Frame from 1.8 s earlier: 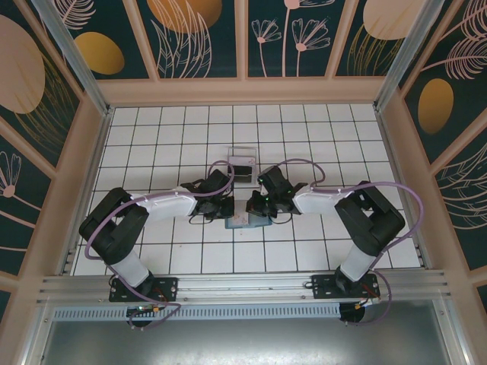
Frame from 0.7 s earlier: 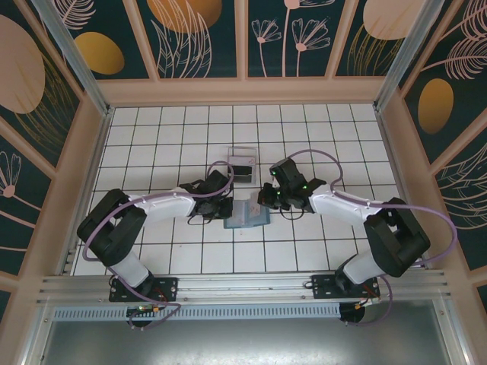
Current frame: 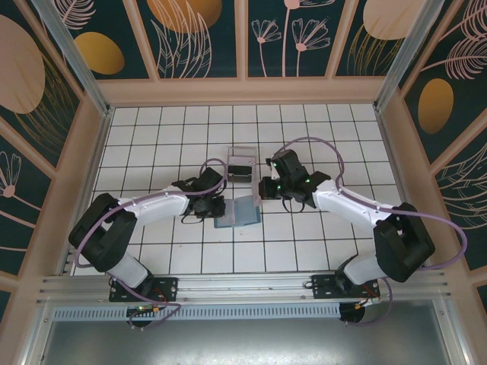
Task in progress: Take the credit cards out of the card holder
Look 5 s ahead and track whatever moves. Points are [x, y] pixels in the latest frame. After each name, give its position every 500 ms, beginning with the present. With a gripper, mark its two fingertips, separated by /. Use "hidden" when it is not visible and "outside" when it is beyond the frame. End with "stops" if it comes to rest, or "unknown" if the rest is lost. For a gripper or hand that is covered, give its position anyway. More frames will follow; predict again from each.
pale pink credit card: [259, 195] [257, 173] [253, 169] [248, 165] [243, 161] stops
robot's left gripper: [217, 211]/[221, 211] [224, 209]/[227, 209] [214, 212]/[217, 212] [209, 212]/[212, 211] [208, 212]/[211, 212] [208, 212]/[211, 212] [207, 213]/[211, 212] [207, 213]/[211, 212] [206, 212]/[210, 211] [207, 211]/[210, 211] [214, 215]/[217, 214]
robot's right gripper: [261, 190]/[262, 190] [260, 161]/[260, 161] [250, 152]/[250, 152] [243, 156]/[243, 156] [244, 162]/[244, 162] [245, 159]/[246, 153] [244, 166]/[247, 153] [246, 161]/[250, 148] [247, 152]/[251, 142] [243, 144]/[248, 141] [237, 172]/[241, 171]

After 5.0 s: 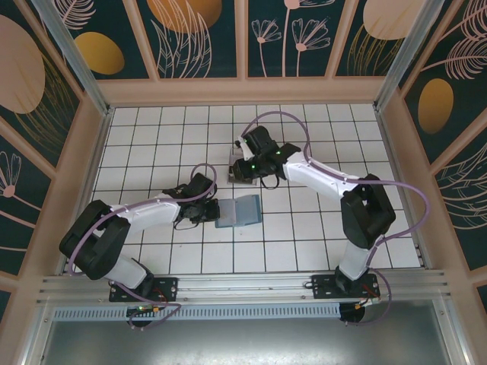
blue card holder: [238, 211] [238, 211] [238, 211] [238, 211] [238, 211] [239, 211] [241, 213] [244, 215] [247, 216] stops
pale pink credit card: [227, 213] [227, 213] [227, 213] [227, 213] [228, 213] [229, 213] [231, 213] [234, 214] stops
robot's left gripper: [214, 215]/[217, 214] [211, 210]/[213, 209] [204, 212]/[206, 212] [203, 215]/[205, 214] [203, 215]/[205, 214] [203, 216]/[205, 215] [203, 216]/[205, 215] [203, 215]/[205, 215] [205, 213]/[207, 213] [206, 210]/[209, 210] [207, 208]/[209, 208]
robot's right gripper: [236, 173]/[241, 171] [226, 197]/[230, 197] [217, 207]/[221, 208] [216, 211]/[221, 212] [221, 208]/[230, 209] [225, 208]/[237, 207] [232, 208]/[248, 204] [242, 208]/[259, 204] [251, 214]/[268, 211] [249, 210]/[267, 208] [256, 218]/[271, 217]

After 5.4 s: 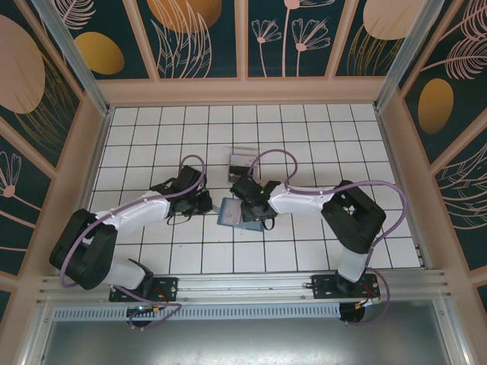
robot's left gripper: [207, 206]/[209, 206] [207, 198]/[210, 197] [215, 197]/[218, 197] [221, 205]/[222, 205] [227, 209]/[228, 209] stops
robot's right gripper: [250, 214]/[263, 211] [256, 207]/[270, 204] [258, 205]/[272, 202] [242, 198]/[247, 198] [238, 209]/[241, 210] [239, 209]/[243, 210] [239, 209]/[244, 210] [241, 209]/[248, 211] [245, 209]/[251, 211] [244, 210]/[249, 212] [245, 211]/[247, 211]

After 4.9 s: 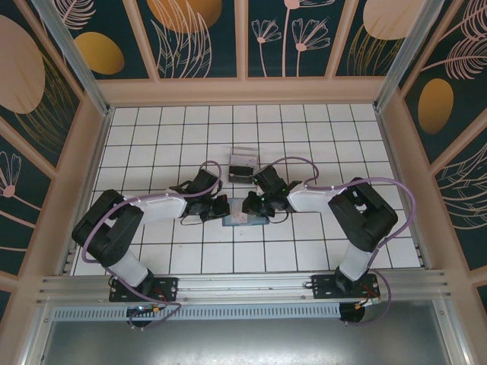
pale pink credit card: [240, 211] [243, 211] [255, 206] [263, 203] [259, 190] [250, 174] [245, 163] stops
robot's left gripper: [227, 212]/[227, 212] [227, 212]/[227, 212] [225, 212]/[226, 212] [220, 212]/[220, 212] [218, 210]/[220, 210] [217, 209]/[220, 208] [217, 207]/[220, 207] [217, 205]/[220, 204] [217, 204]/[220, 204] [214, 203]/[219, 202] [188, 193]/[213, 188]
robot's right gripper: [245, 211]/[248, 211] [250, 209]/[251, 209] [260, 204]/[261, 204] [266, 200]/[266, 200] [262, 185]/[262, 185] [255, 174]/[255, 174] [250, 160]/[250, 159] [245, 156]/[245, 155] [246, 164]/[247, 159] [249, 157]/[250, 149] [259, 159]/[269, 135]

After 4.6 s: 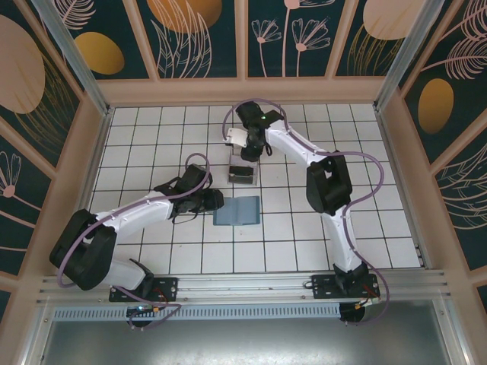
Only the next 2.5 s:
robot's left gripper: [210, 203]/[220, 201] [184, 188]/[210, 183] [152, 171]/[178, 165] [130, 163]/[157, 156] [126, 166]/[153, 160] [130, 167]/[156, 162]
robot's right gripper: [249, 156]/[251, 146] [261, 161]/[273, 137] [303, 168]/[329, 159] [328, 168]/[355, 171] [329, 163]/[355, 167] [329, 162]/[354, 166]

